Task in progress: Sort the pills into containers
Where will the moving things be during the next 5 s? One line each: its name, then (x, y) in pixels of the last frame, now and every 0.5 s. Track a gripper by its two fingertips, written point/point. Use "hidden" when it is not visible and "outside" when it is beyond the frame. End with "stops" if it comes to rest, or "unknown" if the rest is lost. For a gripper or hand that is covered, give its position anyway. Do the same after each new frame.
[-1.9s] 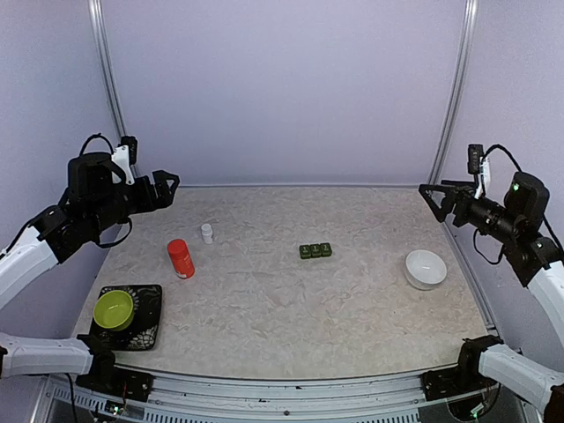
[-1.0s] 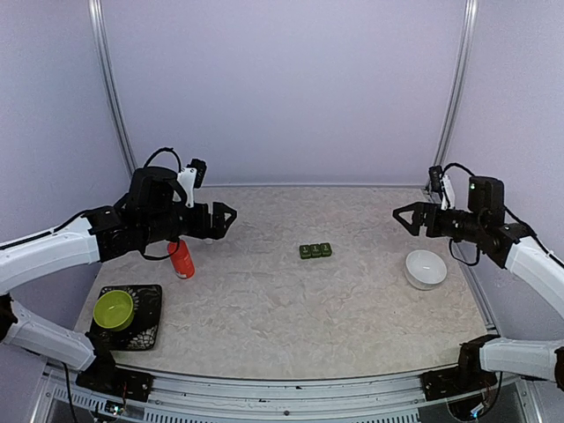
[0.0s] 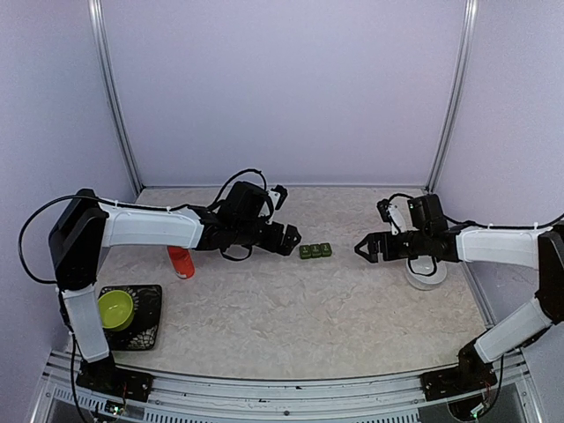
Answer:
green pill organizer: (316, 251) (316, 251) (316, 251) (311, 253) (305, 257) (300, 261) (300, 260) (300, 260) (300, 255) (304, 246) (311, 257)
robot's left gripper: (269, 228)/(299, 239) (270, 231)/(300, 240) (255, 235)/(286, 241) (245, 237)/(278, 243) (241, 238)/(274, 244) (238, 243)/(270, 249) (235, 247)/(268, 253) (233, 250)/(266, 255) (233, 257)/(264, 264) (253, 251)/(275, 266) (268, 246)/(281, 270)
robot's right gripper: (355, 249)/(380, 246) (332, 236)/(353, 236) (318, 238)/(336, 237) (308, 249)/(321, 246) (302, 261)/(312, 256) (300, 270)/(311, 260) (292, 272)/(307, 259) (297, 268)/(309, 258) (298, 268)/(307, 259) (305, 257)/(311, 247) (313, 268)/(314, 258)

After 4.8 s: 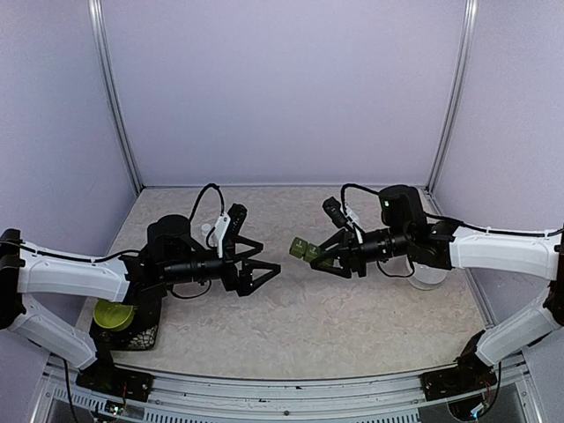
green pill organizer: (311, 254) (310, 265) (309, 274) (309, 278) (308, 279) (308, 278) (309, 276) (309, 275) (309, 271) (309, 268) (309, 266)
robot's left gripper: (262, 247)/(279, 269) (284, 251)/(292, 278) (289, 260)/(291, 286) (293, 263)/(294, 284) (293, 263)/(294, 286) (293, 264)/(294, 287) (293, 268)/(294, 283) (293, 269)/(294, 281) (294, 264)/(295, 276) (294, 262)/(295, 275) (295, 258)/(297, 273)
robot's right gripper: (311, 265)/(314, 255) (312, 279)/(312, 268) (313, 285)/(311, 274) (312, 292)/(310, 280) (312, 292)/(310, 280) (311, 290)/(310, 278) (311, 289)/(310, 277) (311, 288)/(310, 276) (311, 284)/(310, 273) (311, 282)/(310, 270) (310, 279)/(310, 267)

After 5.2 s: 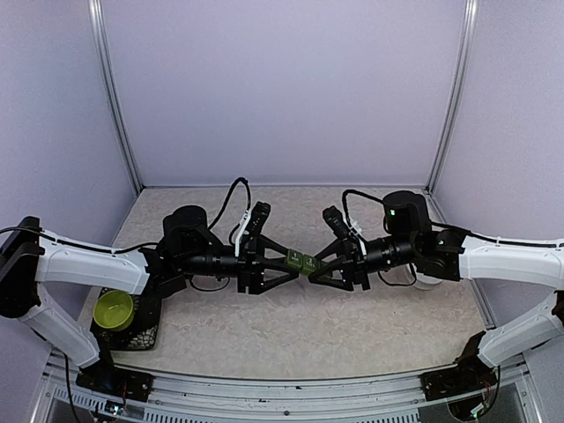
green pill organizer: (308, 265) (308, 267) (308, 268) (308, 268) (308, 267) (308, 266) (308, 265) (307, 260) (310, 263) (308, 270) (305, 278)
robot's left gripper: (296, 257)/(298, 274) (295, 259)/(296, 274) (292, 262)/(293, 274) (292, 261)/(293, 272) (292, 260)/(294, 270) (292, 261)/(294, 271) (290, 258)/(294, 266) (279, 243)/(289, 253) (276, 247)/(289, 261) (281, 251)/(296, 262) (289, 249)/(300, 256)
robot's right gripper: (310, 278)/(310, 266) (310, 278)/(310, 266) (310, 280)/(309, 268) (310, 279)/(310, 267) (310, 278)/(311, 267) (310, 279)/(311, 267) (310, 276)/(311, 264) (310, 272)/(312, 260) (311, 274)/(314, 263) (309, 282)/(311, 270) (307, 291)/(310, 277)

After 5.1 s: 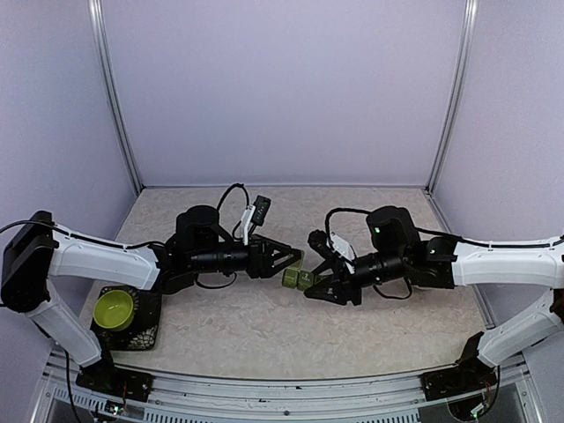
green pill organizer: (304, 280) (305, 278) (305, 278) (300, 278) (298, 273) (298, 269) stops
robot's left gripper: (290, 250)/(300, 255) (292, 259)/(299, 263) (290, 261)/(297, 260) (271, 259)/(287, 251) (245, 249)/(264, 240) (239, 253)/(260, 244) stops
robot's right gripper: (306, 293)/(309, 280) (306, 292)/(309, 278) (306, 291)/(310, 276) (301, 290)/(306, 276) (302, 273)/(307, 263) (297, 270)/(304, 254) (296, 272)/(306, 253) (294, 255)/(308, 240) (296, 262)/(310, 248) (297, 260)/(312, 245) (304, 268)/(319, 250)

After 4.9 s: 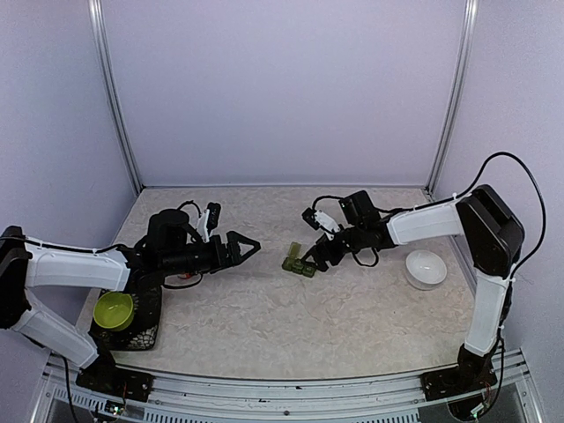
small white pill bottle: (207, 234) (207, 234) (207, 234) (207, 234) hidden (207, 234) (207, 234) (208, 234) (209, 234) (210, 234) (254, 235)
robot's left gripper: (237, 254)/(258, 245) (238, 254)/(259, 245) (238, 254)/(259, 245) (236, 252)/(259, 244) (217, 210)/(246, 205) (201, 211)/(231, 210) (197, 224)/(219, 225) (199, 224)/(216, 224) (202, 229)/(213, 229) (206, 229)/(214, 229) (251, 216)/(260, 218)
robot's right gripper: (302, 262)/(317, 245) (304, 278)/(321, 257) (310, 274)/(331, 253) (316, 260)/(338, 242) (327, 263)/(351, 245) (325, 268)/(349, 250) (324, 269)/(348, 249) (324, 271)/(349, 252) (325, 272)/(349, 252) (324, 273)/(347, 252) (314, 273)/(326, 249)

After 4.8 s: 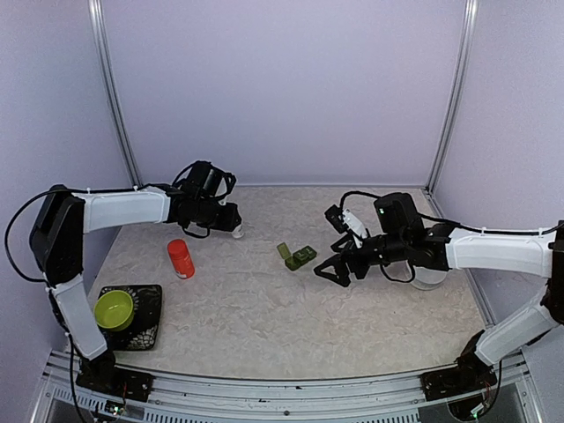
small white pill bottle: (236, 229) (294, 247) (305, 250) (313, 254) (316, 251) (316, 247) (318, 243) (325, 237) (325, 237) (317, 243) (315, 241)
robot's left gripper: (230, 221)/(239, 222) (288, 233)/(295, 238) (302, 235)/(306, 241) (308, 241)/(312, 248) (310, 237)/(314, 244) (310, 237)/(315, 244) (309, 233)/(315, 238) (310, 230)/(323, 233) (303, 212)/(326, 222) (324, 218)/(342, 232) (327, 217)/(344, 232)
robot's right gripper: (315, 272)/(332, 249) (315, 273)/(320, 246) (322, 278)/(314, 249) (323, 263)/(312, 241) (320, 263)/(311, 243) (317, 259)/(311, 247) (316, 254)/(314, 245) (322, 244)/(325, 234) (323, 250)/(324, 240) (312, 256)/(312, 246) (310, 250)/(311, 240)

